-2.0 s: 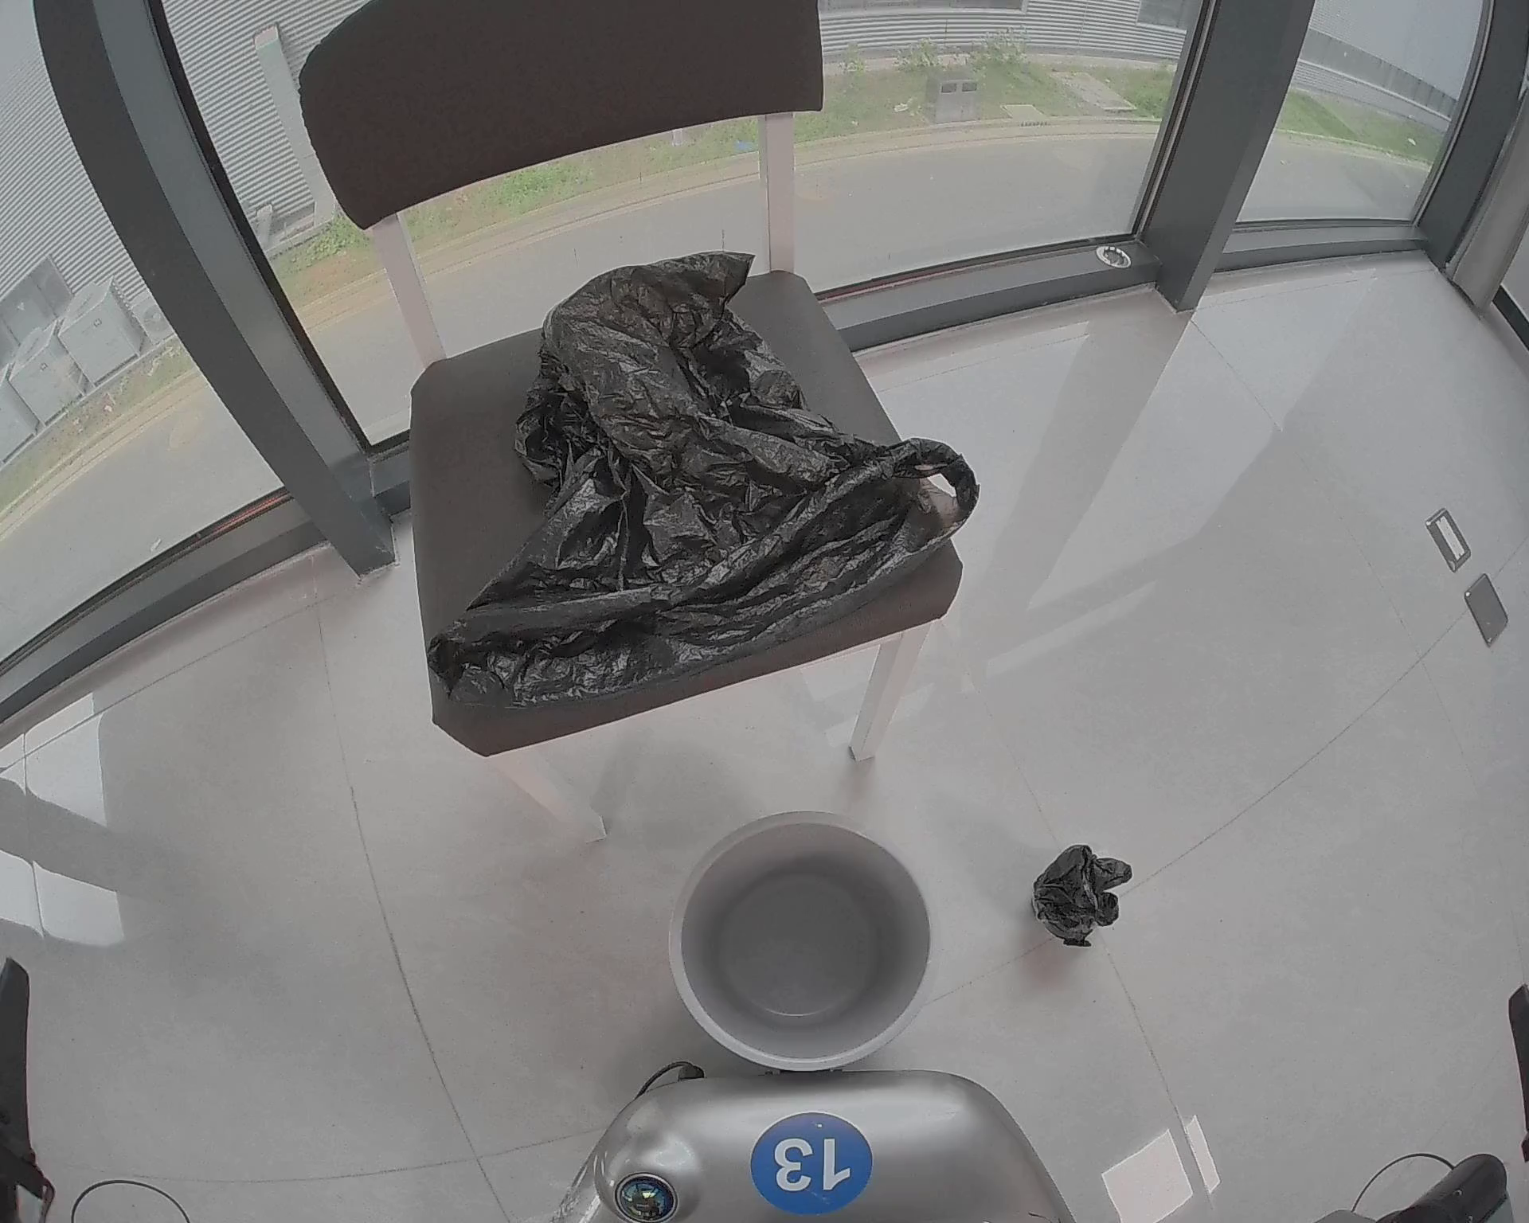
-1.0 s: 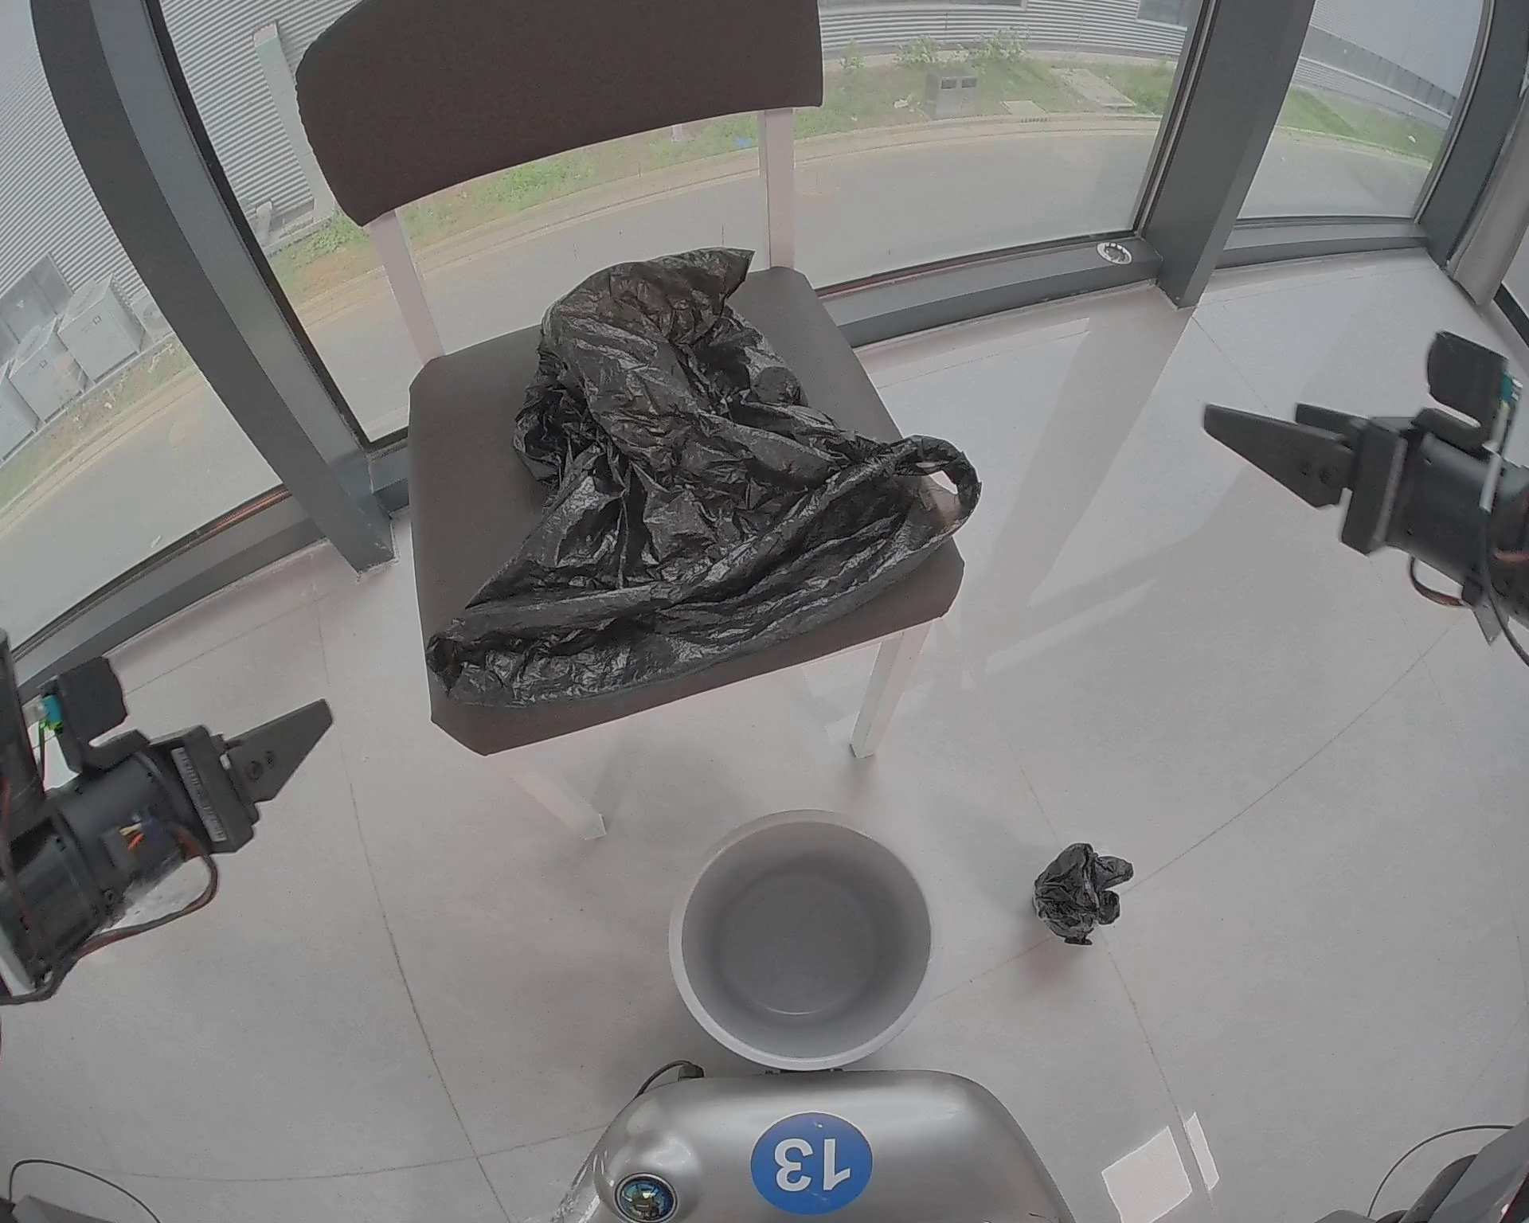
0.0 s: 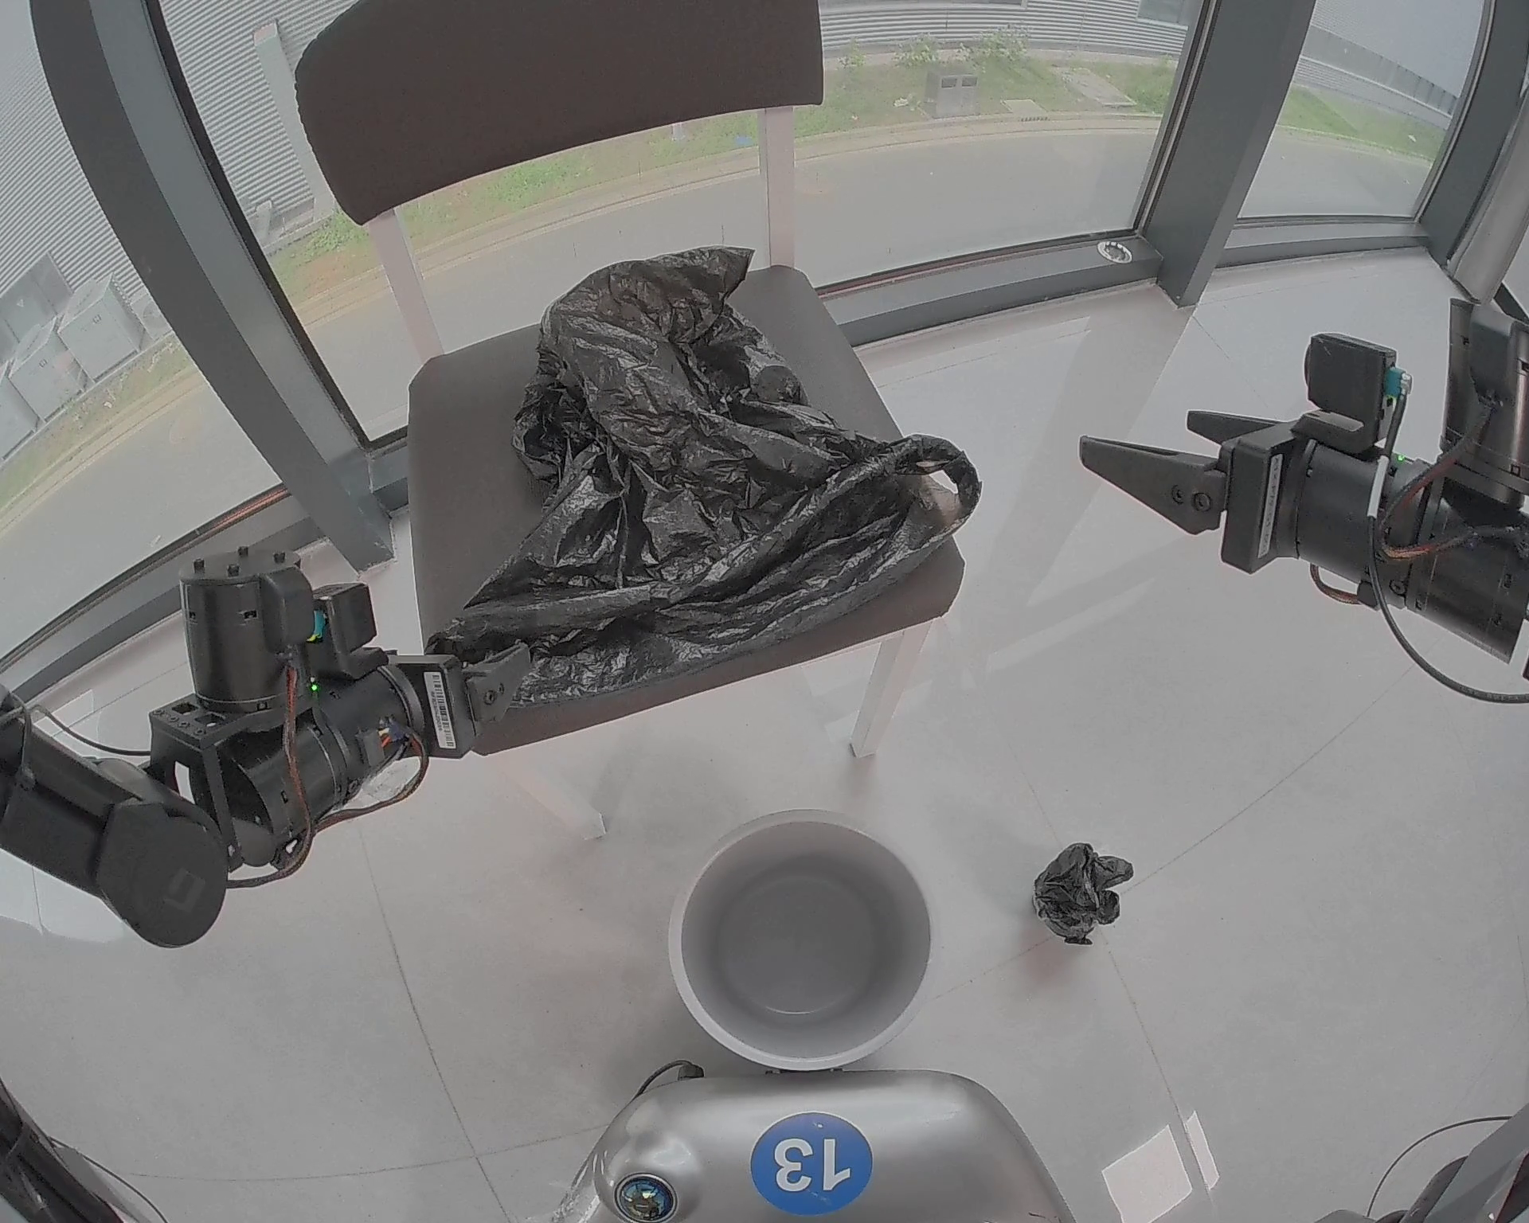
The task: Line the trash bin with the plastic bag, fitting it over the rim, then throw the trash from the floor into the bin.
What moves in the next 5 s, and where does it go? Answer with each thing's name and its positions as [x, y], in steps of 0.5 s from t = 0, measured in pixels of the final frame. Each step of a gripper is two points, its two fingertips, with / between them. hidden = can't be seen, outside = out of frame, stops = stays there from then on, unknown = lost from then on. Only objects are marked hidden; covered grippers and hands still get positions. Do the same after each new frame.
large black plastic bag: [686, 492] [687, 493] [697, 494] [716, 479] [727, 454] [726, 436] [722, 426] [714, 428] [700, 435] [686, 439] [679, 445]
robot's left gripper: [398, 654]/[524, 658] [417, 650]/[542, 661] [486, 668]/[492, 669] [485, 614]/[491, 615] [472, 533]/[478, 533] [475, 464]/[481, 463] [468, 479]/[474, 478] [455, 430]/[461, 428] [445, 436]/[450, 434] stops
robot's right gripper: [1101, 426]/[1202, 408] [1135, 430]/[1233, 411] [1142, 429]/[1238, 410] [1111, 481]/[1211, 451] [1068, 555]/[1170, 515] [1060, 569]/[1161, 525] [1098, 462]/[1201, 433] [1054, 505]/[1156, 474] [959, 461]/[1068, 438] [926, 446]/[1030, 427] [912, 467]/[1015, 454]

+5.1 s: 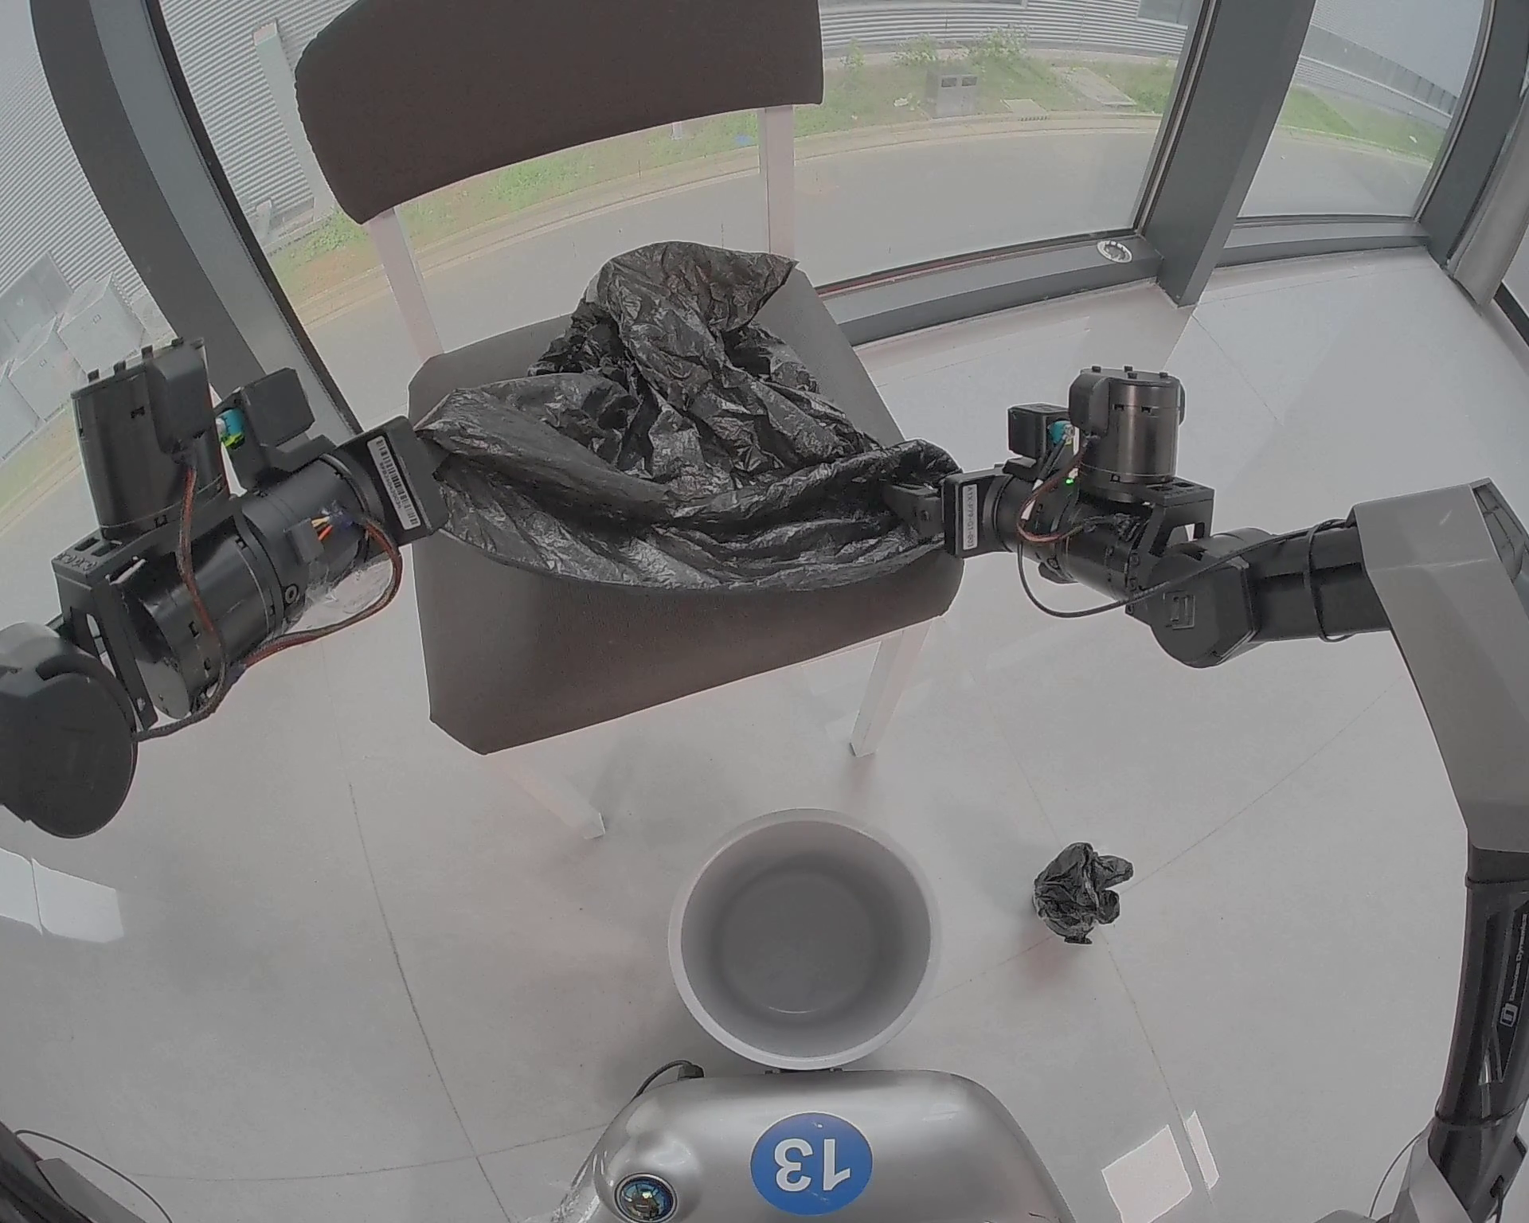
large black plastic bag: [678, 447] [690, 454] [726, 466] [886, 555] [1112, 717] [1137, 776] [1107, 806] [1077, 835] [1047, 865] [1006, 898] [926, 946]
robot's left gripper: [443, 441]/[448, 439] [443, 446]/[449, 444] [497, 470]/[504, 469] [693, 466]/[701, 464] [1079, 530]/[1089, 530] [1133, 731]/[1142, 732] [1053, 761]/[1062, 761] [1016, 766]/[1025, 766] [964, 767]/[974, 767] [877, 804]/[888, 804] [734, 883]/[744, 883]
robot's right gripper: [905, 473]/[1008, 461] [927, 480]/[947, 478] [983, 454]/[988, 453] [1095, 511]/[1100, 510] [1260, 689]/[1265, 687] [1281, 823]/[1285, 820] [1232, 837]/[1236, 834] [1200, 828]/[1203, 825] [1180, 803]/[1184, 800] [1109, 869]/[1112, 865] [1052, 894]/[1056, 890]

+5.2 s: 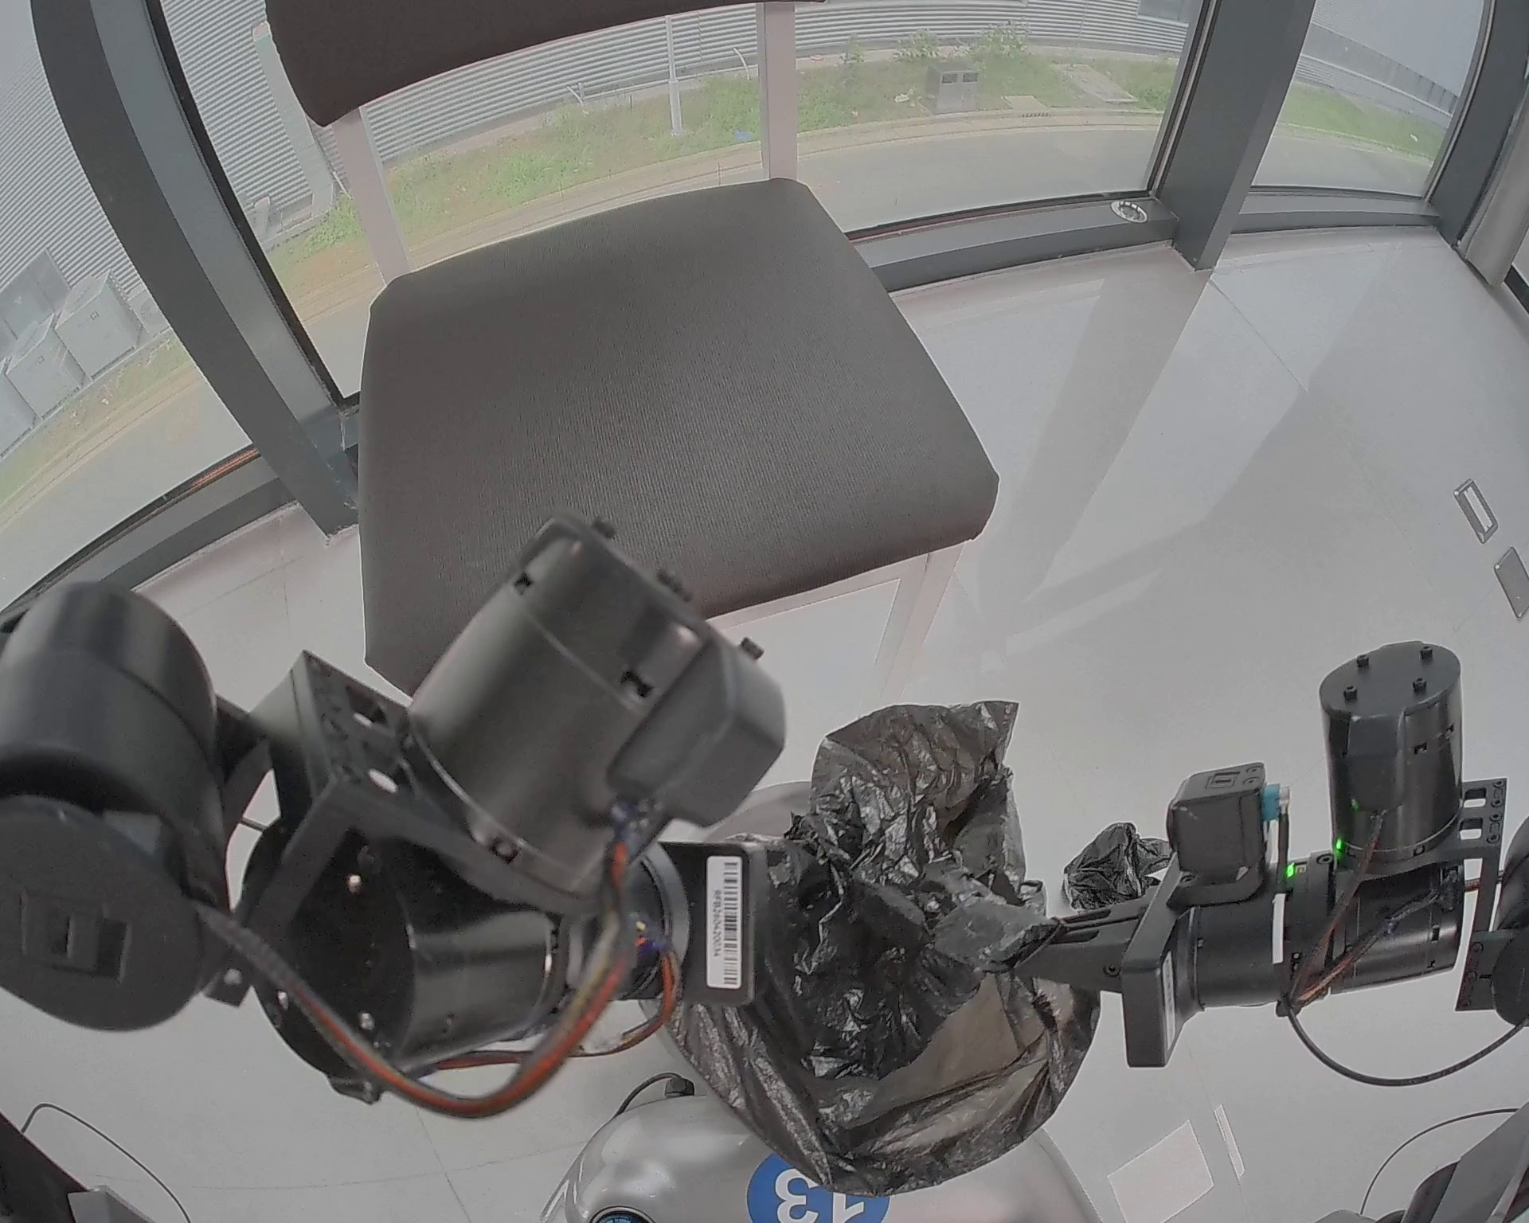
large black plastic bag: [894, 965] [870, 1037] [842, 983] [826, 903] [850, 855] [843, 853] [819, 852] [813, 860] [815, 885] [801, 896] [806, 896]
robot's left gripper: [683, 908]/[693, 909] [685, 965]/[695, 966] [643, 929]/[652, 930] [646, 811]/[653, 809] [612, 796]/[619, 794] [591, 814]/[597, 813] [570, 836]/[576, 834] [625, 816]/[631, 814] [592, 926]/[599, 925] [579, 952]/[585, 951] [531, 956]/[642, 932]
robot's right gripper: [1007, 928]/[1011, 923] [979, 1057]/[983, 1052] [930, 983]/[934, 980] [951, 797]/[955, 796] [1051, 725]/[1055, 724] [1104, 706]/[1108, 705] [1132, 716]/[1135, 715] [1114, 716]/[1118, 715] [1110, 733]/[1114, 731] [1093, 745]/[1097, 743] [1092, 752]/[1096, 750]

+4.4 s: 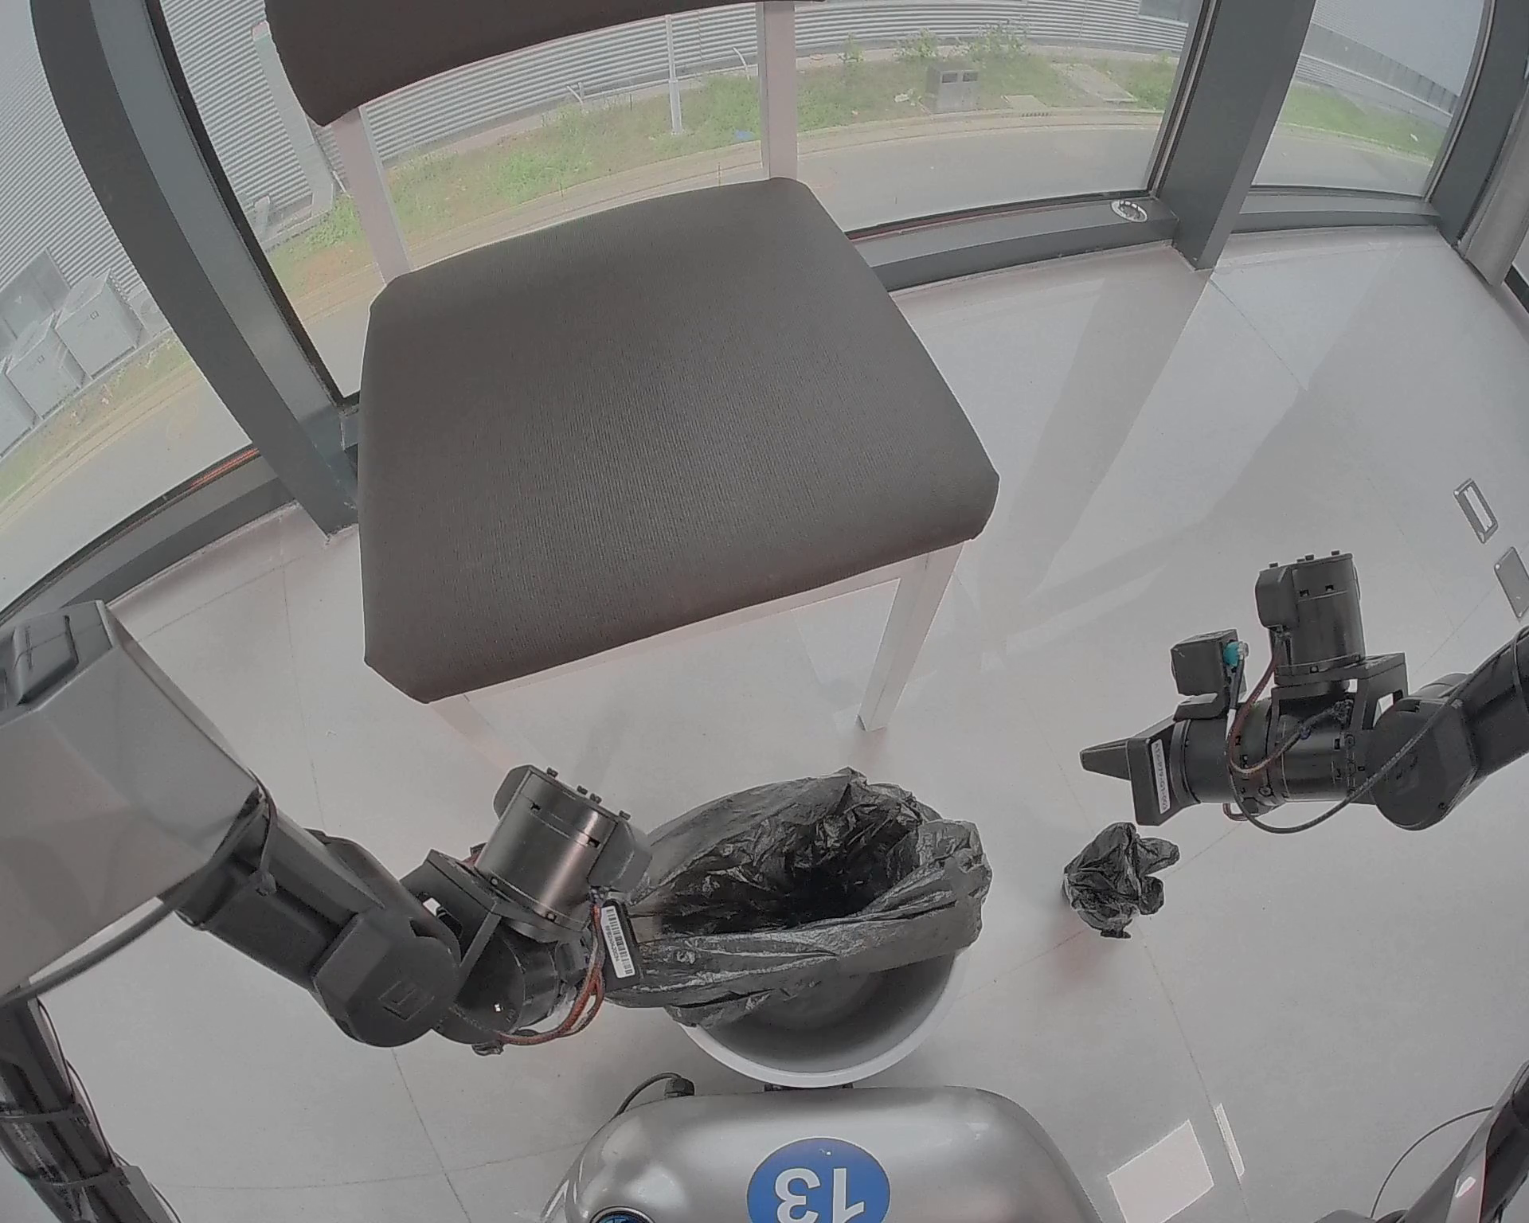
large black plastic bag: [800, 896] [805, 896] [809, 896] [812, 896] [812, 896] [812, 896] [817, 896] [828, 901] stops
robot's left gripper: [579, 953]/[585, 951] [553, 951]/[621, 936] [558, 922]/[696, 891] [634, 860]/[780, 898] [733, 849]/[861, 908] [784, 885]/[908, 946] [813, 911]/[900, 955] [889, 947]/[894, 949] [951, 999]/[957, 1002] [898, 970]/[1023, 1023] [858, 964]/[985, 1015]
robot's right gripper: [1096, 744]/[1099, 742] [1091, 749]/[1095, 747] [1088, 752]/[1092, 750] [1083, 762]/[1087, 760] [1094, 784]/[1097, 782] [1102, 791]/[1106, 788] [1105, 799]/[1109, 796] [1109, 799]/[1112, 797] [1111, 800]/[1115, 798] [1109, 795]/[1113, 792] [1120, 782]/[1124, 780]

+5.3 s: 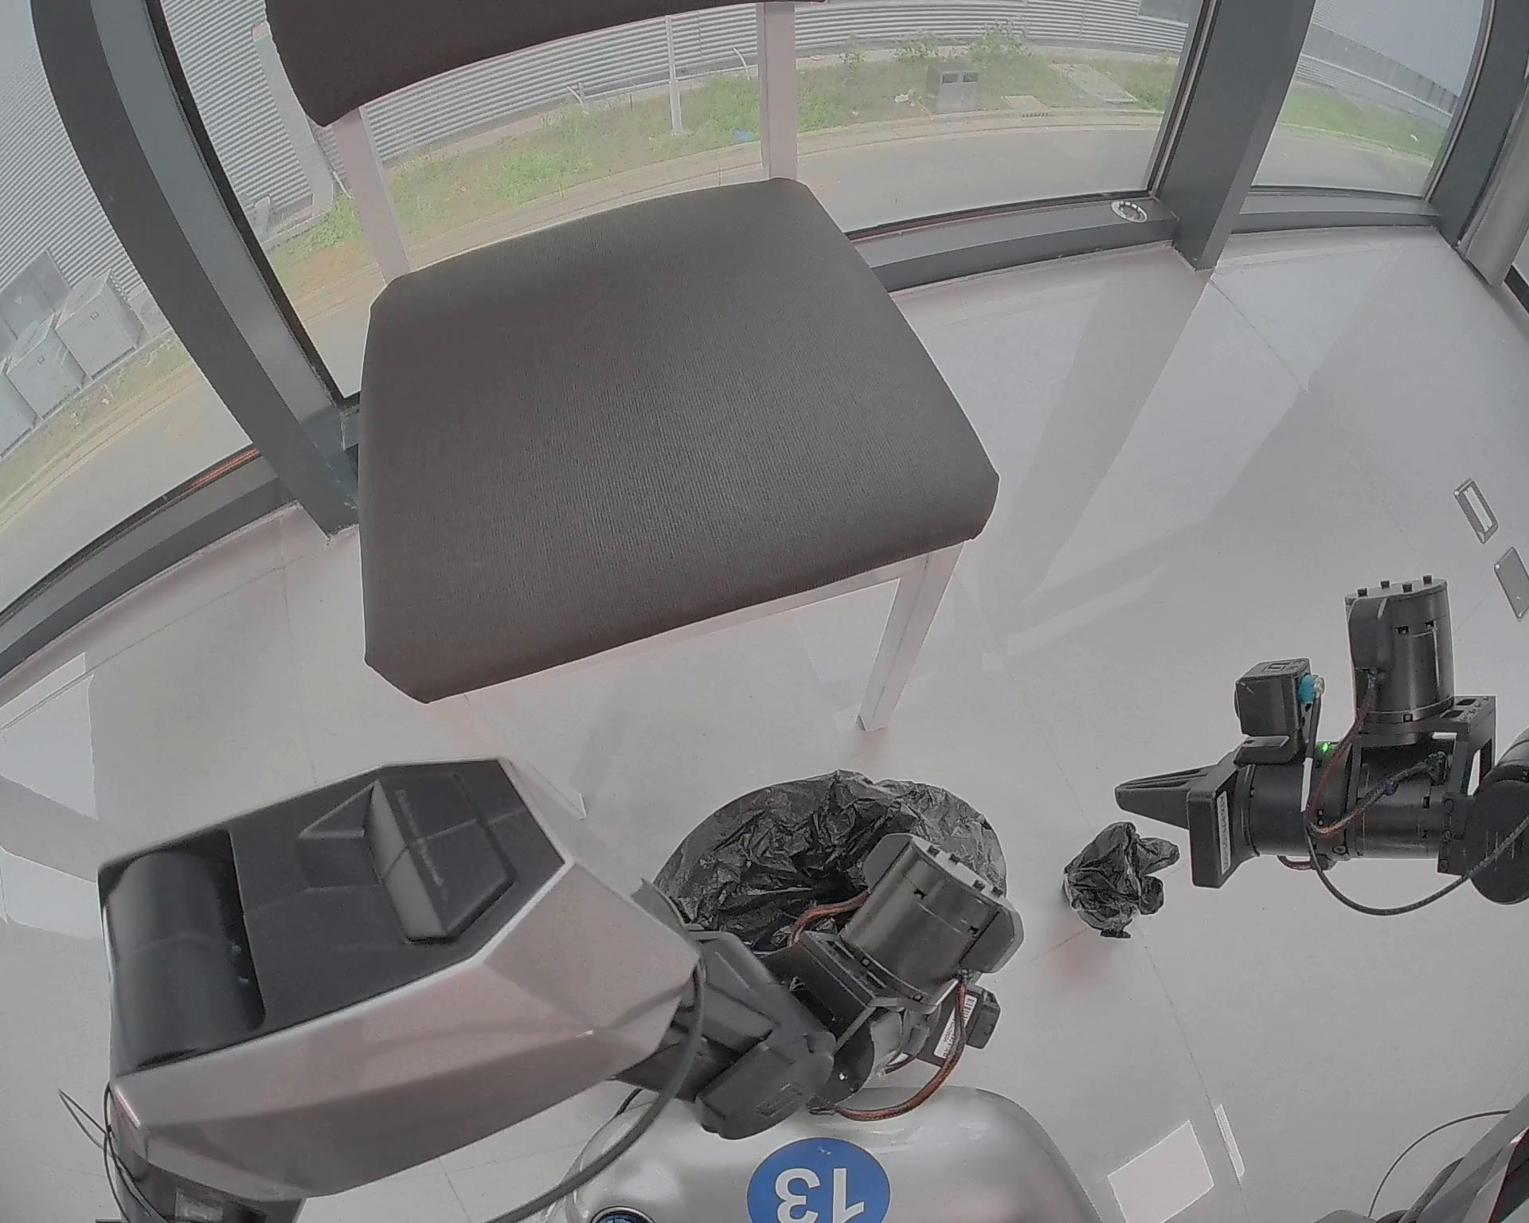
robot's left gripper: [862, 954]/[988, 1006] [872, 942]/[992, 991] [956, 964]/[962, 966] [1039, 1000]/[1045, 1002] [999, 995]/[1077, 1025] [918, 945]/[1053, 983] [784, 943]/[932, 970] [811, 980]/[946, 999] [816, 1048]/[956, 1070] [826, 1110]/[970, 1128] [750, 1030]/[892, 1053]
robot's right gripper: [1129, 778]/[1133, 776] [1133, 807]/[1137, 804] [1138, 827]/[1142, 824] [1138, 835]/[1142, 832] [1139, 840]/[1143, 837] [1140, 843]/[1144, 840] [1163, 853]/[1167, 850] [1145, 858]/[1150, 855] [1150, 854]/[1154, 851] [1155, 836]/[1160, 833] [1160, 823]/[1164, 820]

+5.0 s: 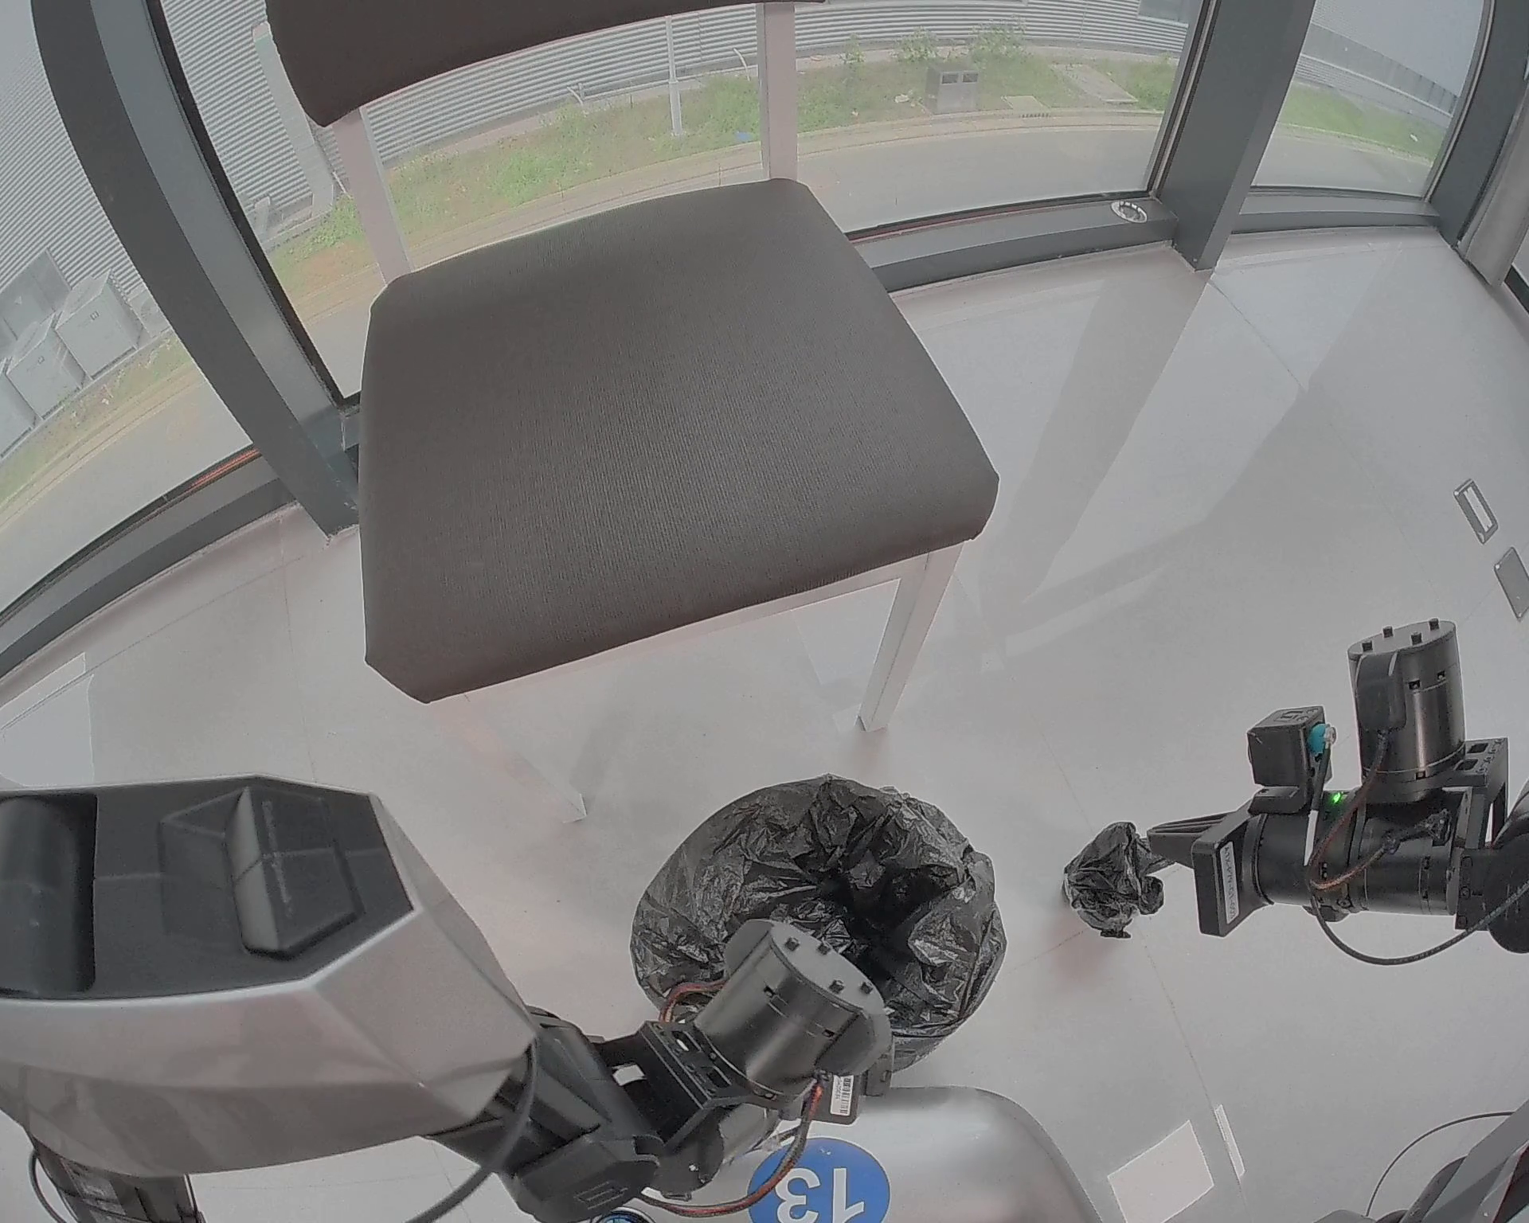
robot's left gripper: [750, 1030]/[892, 1053] [776, 1029]/[914, 1052] [768, 1080]/[900, 1109] [787, 1075]/[925, 1107] [737, 971]/[883, 996] [628, 828]/[780, 878] [551, 623]/[736, 645] [509, 545]/[705, 544] [431, 513]/[634, 502] [378, 544]/[580, 539] [339, 555]/[538, 551]
robot's right gripper: [1160, 823]/[1164, 820] [1157, 812]/[1161, 810] [1158, 817]/[1163, 814] [1161, 810]/[1166, 808] [1177, 785]/[1181, 783] [1210, 762]/[1214, 759] [1196, 791]/[1240, 760] [1139, 841]/[1214, 783] [1114, 856]/[1185, 802] [1095, 847]/[1164, 796] [1089, 860]/[1157, 811]

